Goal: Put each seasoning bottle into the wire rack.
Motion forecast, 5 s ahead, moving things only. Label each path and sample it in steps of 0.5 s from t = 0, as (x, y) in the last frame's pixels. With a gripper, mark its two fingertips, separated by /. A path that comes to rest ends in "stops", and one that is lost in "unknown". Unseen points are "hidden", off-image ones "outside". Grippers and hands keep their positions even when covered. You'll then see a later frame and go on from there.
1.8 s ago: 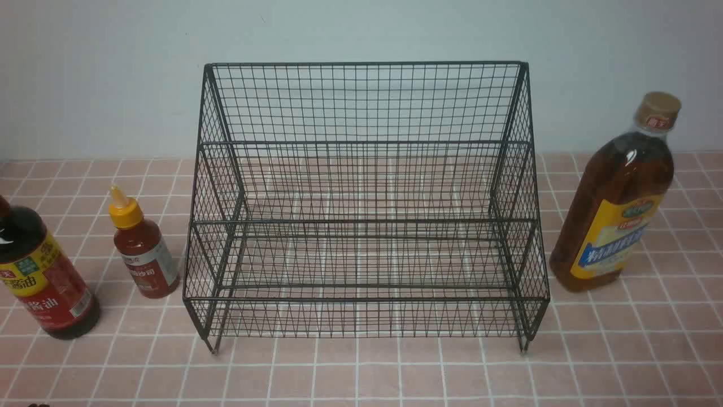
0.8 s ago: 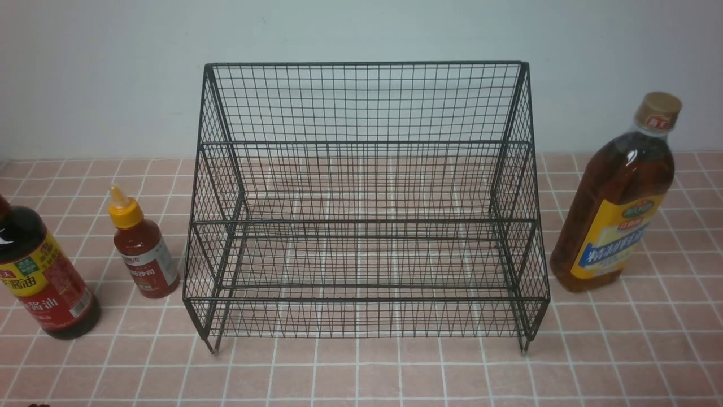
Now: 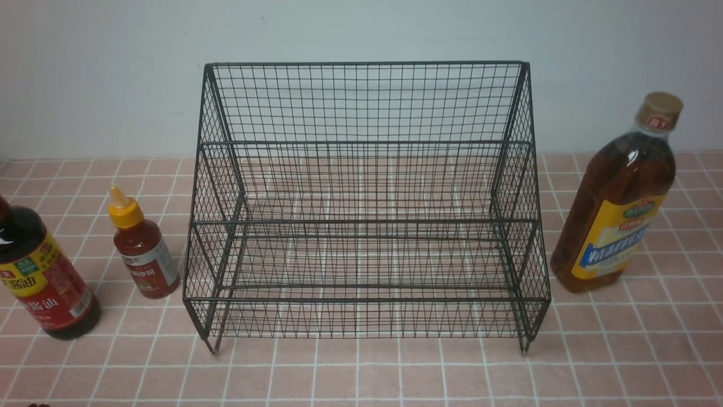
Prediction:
amber cooking wine bottle: (616, 201) (616, 201) (616, 201) (616, 201) (612, 112) (571, 72) (494, 98) (510, 95) (511, 75) (499, 32) (492, 28)
robot's right gripper: outside outside (668, 66)/(719, 67) (633, 107)/(664, 106) outside outside outside outside outside outside outside

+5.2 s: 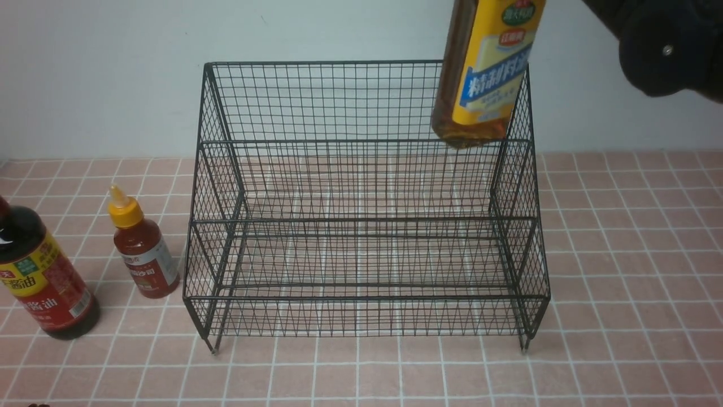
amber cooking wine bottle: (491, 41) (486, 81) (481, 122) (475, 136) (474, 136) (474, 136) (472, 122) stops
robot's right gripper: outside outside (466, 37)/(494, 33) (466, 19)/(506, 16) (536, 17)/(553, 14) (481, 110)/(482, 110) (460, 118)/(460, 118) (471, 89)/(471, 89) outside outside outside

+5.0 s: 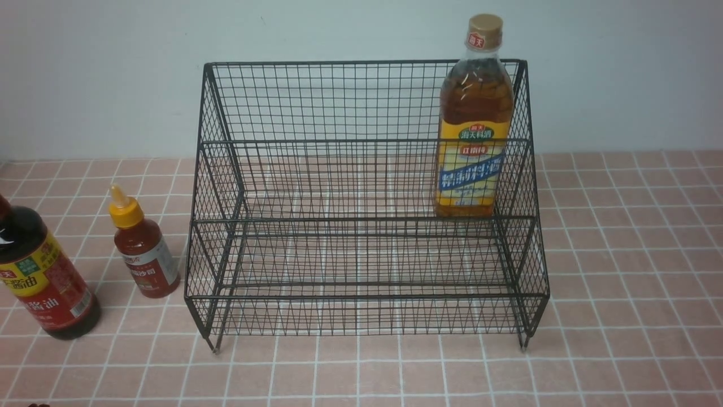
robot's left gripper: outside outside outside outside outside outside (8, 122)/(8, 122) outside outside outside outside

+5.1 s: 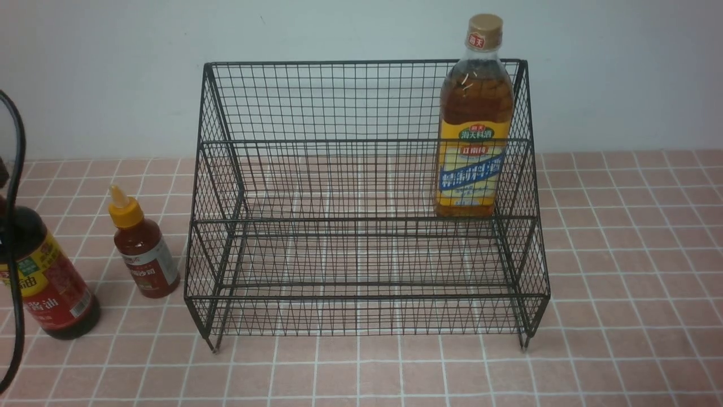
dark soy sauce bottle: (36, 262) (36, 262) (24, 270) (108, 210) (201, 147) (265, 127) (279, 162) (286, 180) (295, 191) stops
robot's left gripper: outside outside/(17, 170) outside outside outside (265, 5)/(291, 10) (283, 87)/(307, 94) (290, 111)/(315, 119) (236, 11)/(276, 21) (36, 66)/(36, 66) (41, 194)/(41, 194)

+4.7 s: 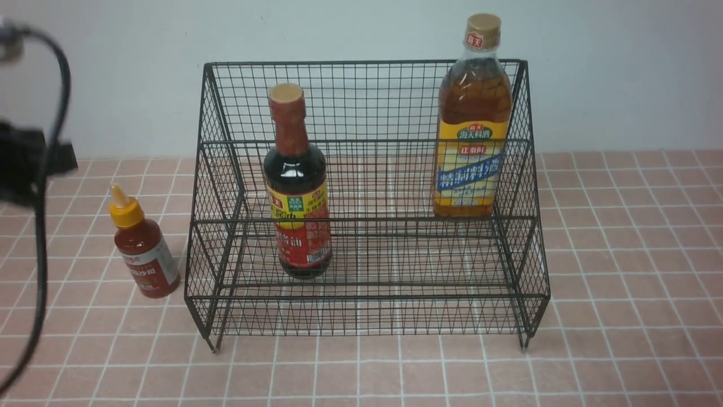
red sauce bottle with yellow cap: (143, 249) (143, 249) (143, 249) (143, 249) (143, 249) (143, 249) (143, 249) (122, 232) (101, 215) (61, 220) (158, 228)
robot's left gripper: (43, 134)/(43, 134) (60, 190)/(66, 189) (100, 190)/(113, 190) (80, 191)/(103, 196) (62, 188)/(117, 190) (75, 191)/(124, 189) (108, 186)/(153, 187) (134, 192)/(157, 193) (92, 149)/(120, 154) (6, 139)/(41, 136) (127, 154)/(156, 155)

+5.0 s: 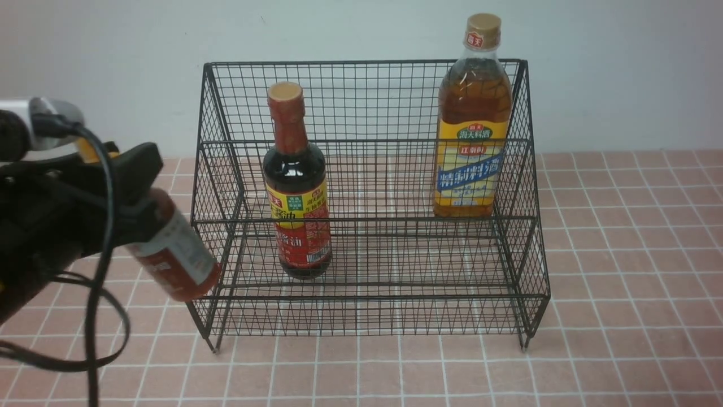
red sauce bottle with yellow cap: (158, 228) (208, 219) (223, 251) (234, 270) stops
robot's left gripper: (127, 154)/(156, 155) (187, 149)/(212, 150) (213, 178)/(238, 183) (233, 211)/(255, 217) (217, 204)/(256, 216) (145, 133)/(188, 146) outside outside outside (32, 406)/(32, 406) outside

